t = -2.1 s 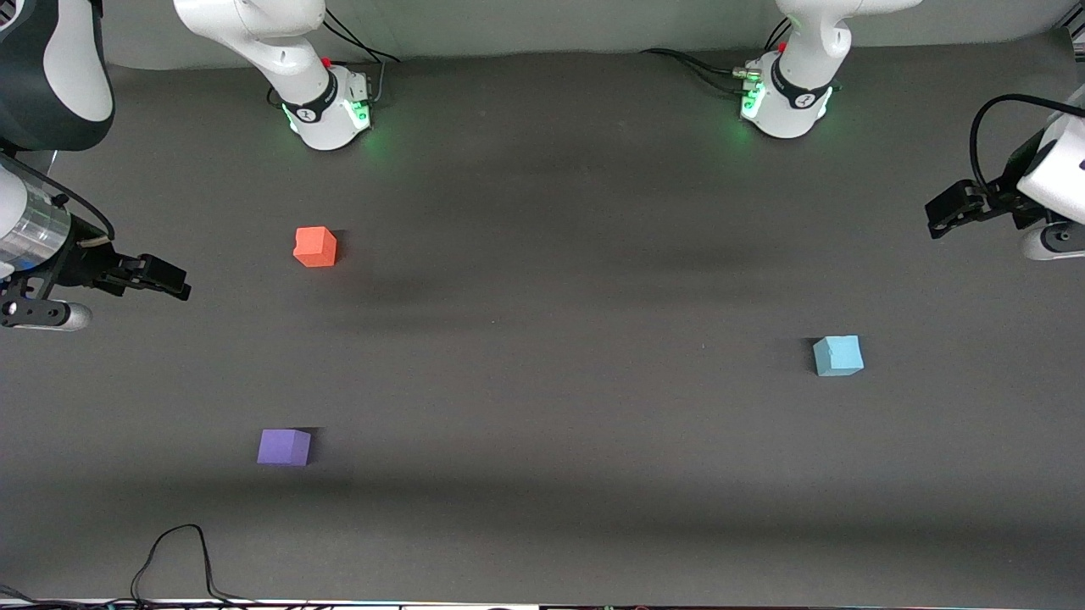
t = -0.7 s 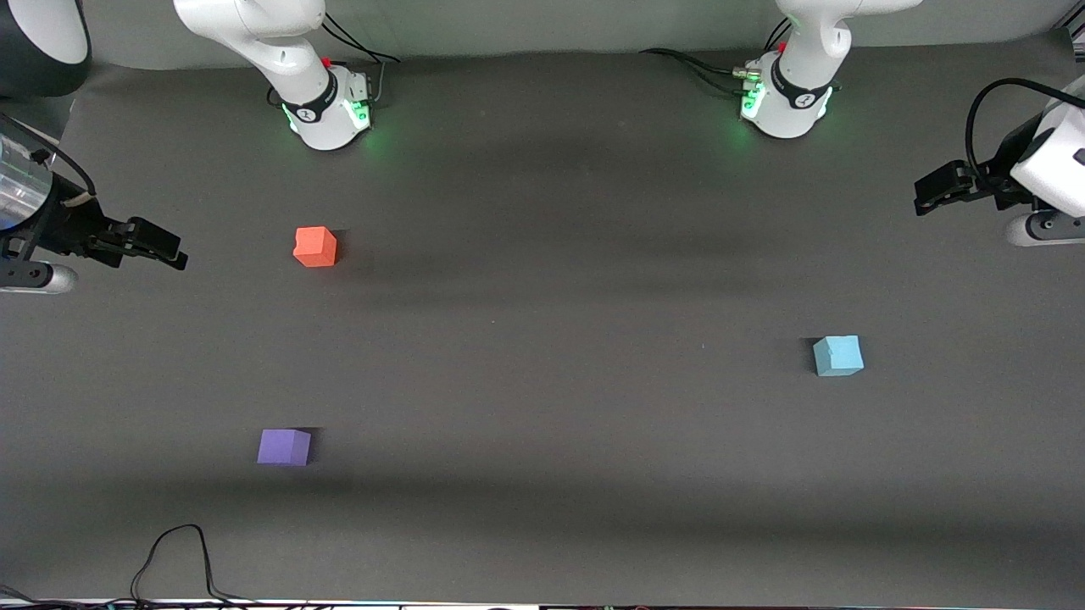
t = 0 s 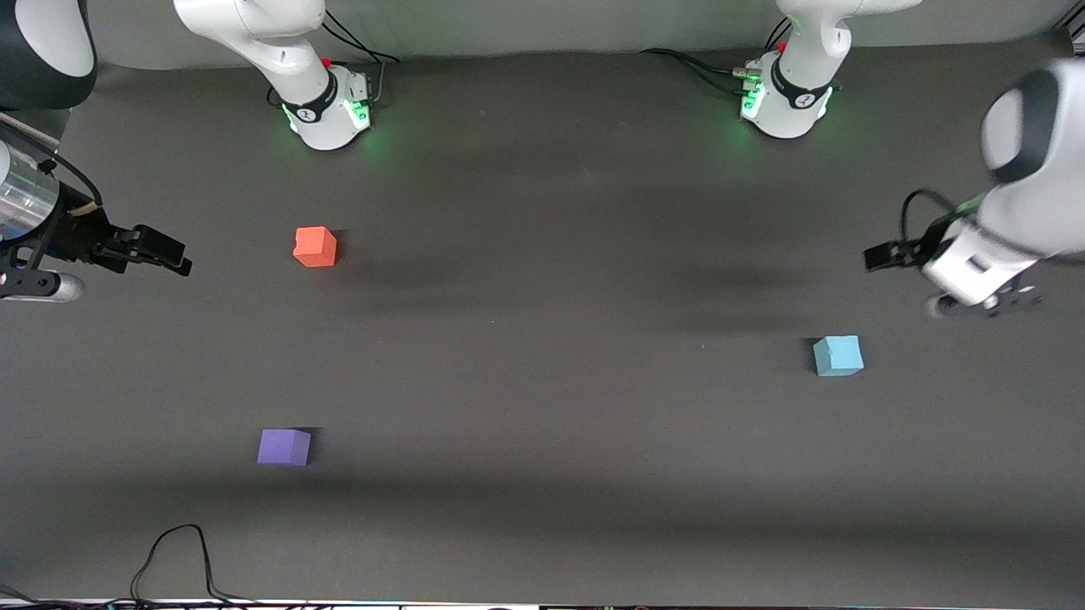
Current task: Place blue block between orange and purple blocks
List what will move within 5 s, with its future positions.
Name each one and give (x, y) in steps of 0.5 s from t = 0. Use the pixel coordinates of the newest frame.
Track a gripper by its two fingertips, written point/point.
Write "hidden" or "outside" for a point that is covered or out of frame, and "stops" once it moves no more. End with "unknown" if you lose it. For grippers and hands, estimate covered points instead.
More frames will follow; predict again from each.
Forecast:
light blue block: (838, 356) (838, 356) (838, 356) (838, 357) (865, 334) (934, 270) (931, 179) (725, 203) (568, 234) (531, 261) (525, 280)
robot's left gripper: (871, 266)/(930, 261) (816, 328)/(864, 325) (813, 343)/(860, 344) (813, 348)/(857, 349) (831, 352)/(859, 353) (917, 250)/(952, 249) (914, 165)/(952, 163) (697, 195)/(731, 187) (535, 238)/(563, 231) (516, 279)/(540, 273) (506, 282)/(534, 276)
robot's right gripper: (128, 267)/(187, 270) (133, 273)/(192, 276) (136, 274)/(194, 276) (136, 274)/(194, 277) (136, 275)/(193, 278) (135, 276)/(193, 279) (138, 280)/(195, 283) (139, 281)/(196, 285) (140, 282)/(197, 285) (148, 288)/(205, 291) (173, 296)/(230, 296)

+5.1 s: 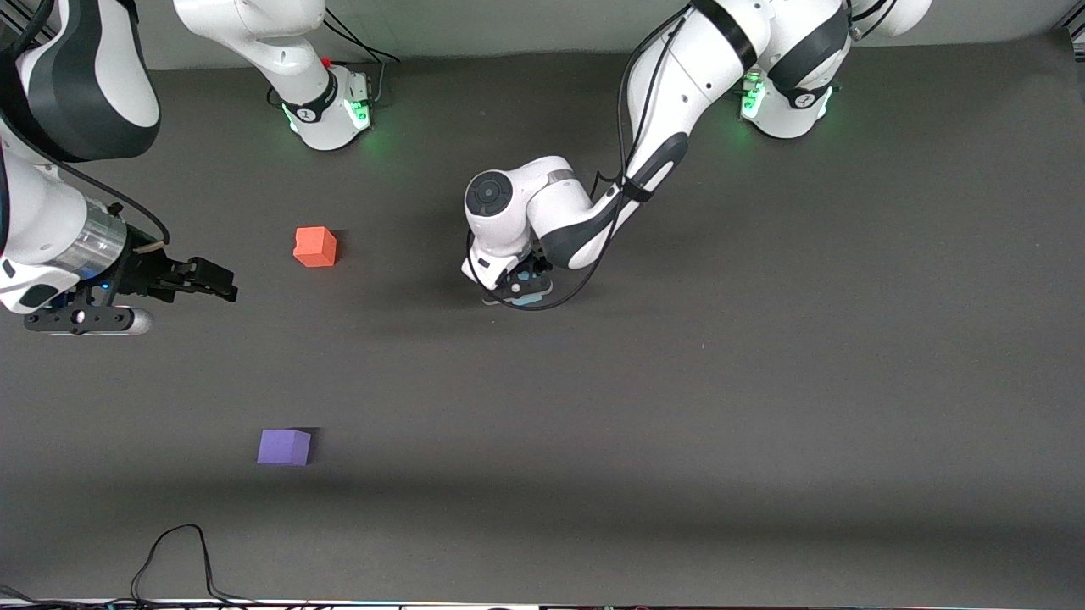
light blue block: (524, 283) (524, 283) (524, 283) (524, 283) (524, 283) (522, 284) (491, 293) (392, 316) (311, 326) (307, 335) (305, 344)
robot's left gripper: (504, 283)/(536, 277) (548, 281)/(600, 265) (790, 271)/(857, 253) (927, 227)/(997, 214) (941, 219)/(1015, 206) (922, 223)/(994, 213) (906, 209)/(978, 202) (908, 199)/(981, 191) (895, 195)/(967, 187) stops
robot's right gripper: (176, 296)/(233, 296) (223, 297)/(280, 293) (396, 257)/(450, 244) (478, 271)/(524, 260) (498, 286)/(540, 278) (508, 287)/(536, 282) (490, 291)/(515, 289) (362, 319)/(389, 318) (295, 324)/(321, 324) (302, 334)/(325, 333) (293, 342)/(316, 341)

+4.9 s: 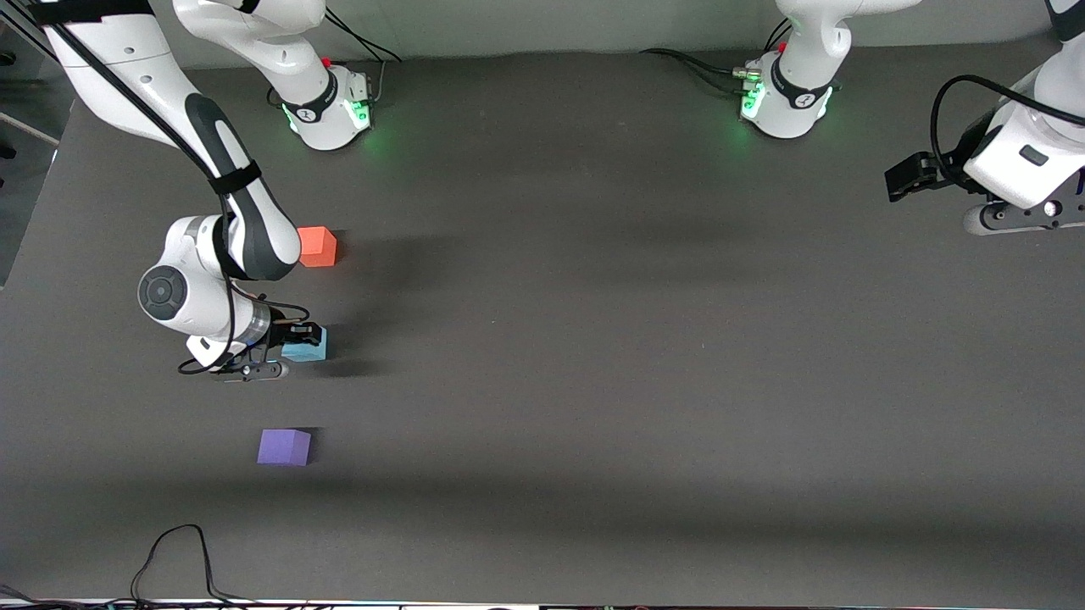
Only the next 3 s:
robot's left gripper: (895, 195)/(966, 186) (895, 194)/(967, 186) (902, 186)/(976, 177) (896, 171)/(972, 164) (896, 202)/(970, 195) (891, 210)/(964, 203) (891, 227)/(963, 221)
robot's right gripper: (292, 342)/(315, 341) (295, 344)/(318, 343) (277, 344)/(318, 342) (230, 330)/(278, 326) (165, 280)/(222, 273) (142, 253)/(202, 246) (142, 251)/(203, 243)

